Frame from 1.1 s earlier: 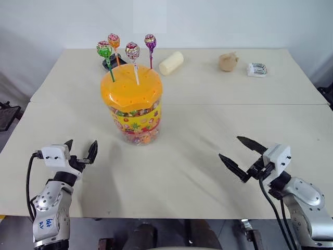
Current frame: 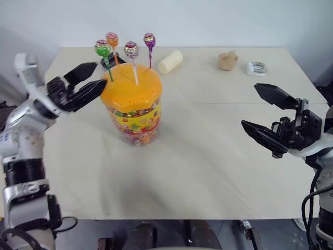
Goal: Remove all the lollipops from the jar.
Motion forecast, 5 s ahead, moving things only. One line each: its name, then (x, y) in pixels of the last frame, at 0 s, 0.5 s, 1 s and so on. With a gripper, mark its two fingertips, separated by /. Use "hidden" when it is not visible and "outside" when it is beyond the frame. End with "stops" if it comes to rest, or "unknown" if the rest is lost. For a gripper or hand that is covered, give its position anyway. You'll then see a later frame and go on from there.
green lollipop: (105, 58) (105, 59) (71, 24) (15, 127) (30, 181) (45, 181) hidden hidden (34, 192) (42, 184) (39, 186)
orange lollipop: (113, 46) (113, 46) (108, 46) (103, 48) (117, 46) (119, 46) (112, 46) (94, 47) (48, 74) (67, 157) (75, 151)
pink and white lollipop: (133, 59) (135, 60) (132, 59) (126, 61) (139, 59) (142, 59) (135, 59) (128, 60) (124, 61) (139, 59) (131, 59)
purple lollipop: (150, 48) (150, 48) (146, 48) (141, 48) (153, 48) (156, 48) (150, 48) (144, 48) (140, 48) (155, 48) (147, 48)
left gripper: (97, 64)/(107, 80) (111, 65)/(119, 74) (83, 34)/(85, 36) (26, 132)/(27, 133) (28, 173)/(29, 174) (22, 119)/(26, 121) (72, 83)/(76, 85) (101, 55)/(103, 57) (57, 79)/(58, 81) (65, 156)/(69, 159) (49, 133)/(63, 141)
right gripper: (254, 85)/(241, 121) (235, 87)/(230, 124) (233, 72)/(232, 110) (211, 92)/(217, 129) (209, 110)/(216, 146) (250, 80)/(249, 117) (252, 76)/(246, 110) (251, 73)/(241, 106) (231, 88)/(228, 125) (201, 133)/(213, 177) (204, 106)/(208, 146)

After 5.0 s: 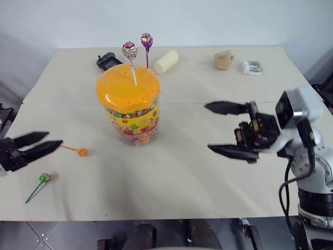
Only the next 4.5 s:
green lollipop: (39, 186) (35, 191) (30, 195) (33, 193) (32, 195) (31, 196) (30, 196) (30, 196) (31, 195) (33, 194)
orange lollipop: (75, 151) (69, 152) (64, 154) (67, 153) (65, 154) (63, 155) (63, 155) (63, 155) (65, 154) (67, 154)
pink and white lollipop: (131, 59) (126, 60) (127, 51) (187, 14) (210, 79) (229, 130) (227, 129) stops
purple lollipop: (147, 48) (142, 48) (135, 48) (138, 48) (134, 49) (131, 47) (138, 39) (144, 30) (149, 76) hidden
left gripper: (49, 133)/(63, 141) (45, 113)/(53, 132) (49, 110)/(58, 130) (60, 115)/(68, 137) (74, 120)/(81, 146) (83, 124)/(89, 151) (73, 119)/(80, 144) (63, 114)/(72, 137) (76, 122)/(83, 146) (82, 131)/(90, 153)
right gripper: (204, 106)/(208, 146) (140, 74)/(130, 98) (132, 65)/(125, 76) (183, 28)/(181, 31) (212, 79)/(207, 87) (229, 111)/(224, 123) (203, 69)/(199, 77) (176, 26)/(173, 31) (200, 51)/(198, 56) (218, 107)/(216, 116)

